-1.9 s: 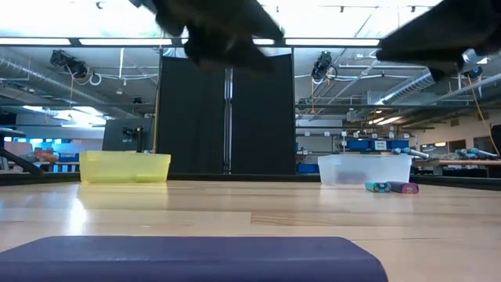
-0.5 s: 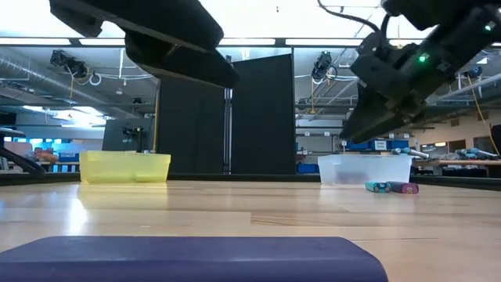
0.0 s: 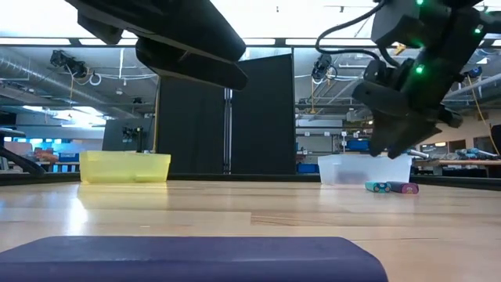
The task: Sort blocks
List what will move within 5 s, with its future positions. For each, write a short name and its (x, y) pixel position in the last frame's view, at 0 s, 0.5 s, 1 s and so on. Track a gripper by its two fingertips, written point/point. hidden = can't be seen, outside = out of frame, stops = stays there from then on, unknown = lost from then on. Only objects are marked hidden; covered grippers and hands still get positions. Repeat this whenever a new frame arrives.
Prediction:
dark purple block: (186, 263) (186, 263) (186, 263) (186, 263) (186, 263) (186, 263) (186, 263) (186, 263) (186, 263) (191, 263) (203, 263)
purple block with pink end: (402, 187) (402, 187) (402, 187) (405, 187) (414, 187) (409, 172) (386, 148) (352, 136) (349, 178) stops
robot's left gripper: (245, 85)/(241, 58) (251, 77)/(250, 50) (252, 75)/(251, 53) (252, 75)/(251, 54) (252, 75)/(251, 54) (255, 70)/(256, 46) (255, 71)/(259, 43) (235, 98)/(224, 68) (191, 134)/(139, 102) (169, 240)/outside outside
robot's right gripper: (372, 156)/(390, 158) (386, 163)/(408, 163) (399, 176)/(423, 176) (396, 185)/(420, 186) (404, 194)/(424, 194) (408, 192)/(419, 192) (369, 128)/(378, 127) (350, 131)/(357, 130) (329, 119)/(348, 121) (323, 32)/(335, 43) (332, 6)/(340, 20)

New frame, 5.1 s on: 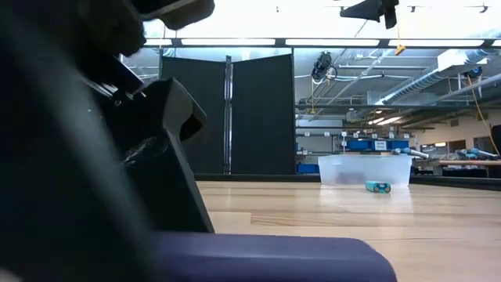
dark purple block: (205, 262) (267, 230) (316, 146) (334, 109) (336, 127) (338, 145) (353, 175) (356, 182) stops
robot's left gripper: outside outside (305, 153)/(307, 150) (327, 86)/(333, 82) (333, 108)/(338, 105) (343, 143)/(349, 140) (330, 124)/(349, 117) (303, 57)/(311, 49) (238, 34)/(243, 22) (220, 21)/(224, 9) (220, 22)/(224, 10)
robot's right gripper: outside/(339, 15) outside outside outside outside outside outside outside (366, 36)/(366, 48) outside outside

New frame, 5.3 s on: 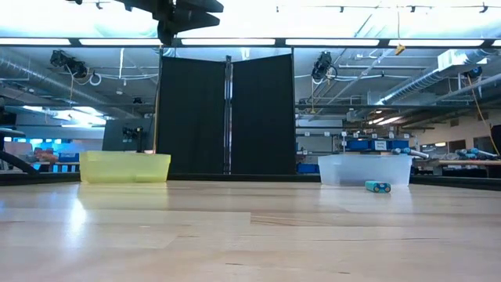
yellow block: hidden hidden (465, 162) (332, 97) (197, 77) (148, 107) (152, 111) (173, 105) (168, 115) (162, 126) (155, 142)
robot's left gripper: (220, 22)/(224, 10) (220, 22)/(224, 11) (215, 16)/(218, 4) outside outside outside stops
robot's right gripper: outside outside outside (288, 81)/(292, 87) (192, 61)/(197, 67) (130, 88)/(136, 94) (156, 91)/(162, 96) (174, 89)/(178, 95) (159, 110)/(164, 115) (162, 112)/(168, 116) (157, 108)/(167, 117)

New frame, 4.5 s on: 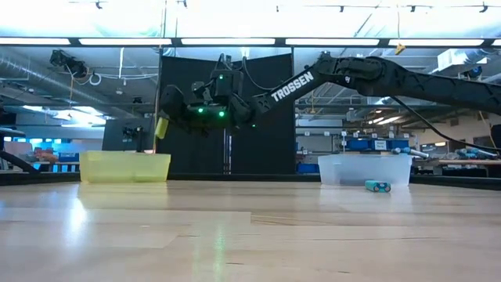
yellow block: (162, 126) (155, 142) (147, 178) stops
robot's left gripper: outside outside outside outside outside (226, 58)/(233, 48) (314, 137)/(330, 131) (356, 156)/(391, 147) (356, 183)/(395, 179) (353, 196)/(384, 197) (360, 200)/(371, 201)
robot's right gripper: (162, 112)/(168, 116) (157, 108)/(167, 117) (152, 101)/(161, 109) (156, 57)/(157, 58) (177, 84)/(177, 84) (287, 69)/(287, 69) (331, 33)/(331, 33) (344, 14)/(344, 14) (347, 8)/(348, 8) stops

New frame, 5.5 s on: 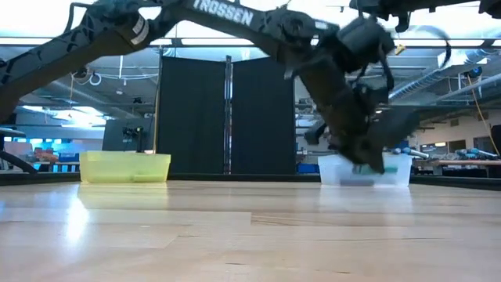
robot's left gripper: (366, 171)/(376, 173) (365, 116)/(375, 113) (227, 52)/(224, 41) outside outside outside (84, 16)/outside (164, 23)/(164, 23) (152, 66)/(152, 66) (138, 82)/(138, 82) (129, 77)/(129, 77)
robot's right gripper: (349, 5)/(349, 6) (350, 4)/(350, 4) (350, 2)/(350, 2) (350, 2)/(350, 2) (351, 5)/(351, 6) (350, 10)/(350, 10) (324, 14)/(324, 14) (342, 30)/(342, 30) (371, 69)/(371, 69) (380, 76)/(380, 76) (397, 72)/(397, 72)

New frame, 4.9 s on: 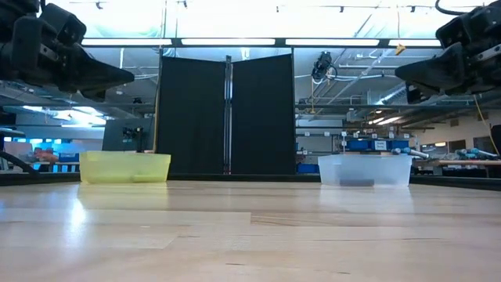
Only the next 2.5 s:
robot's left gripper: (132, 77)/(132, 77) (115, 60)/(115, 60) (123, 63)/(122, 62) stops

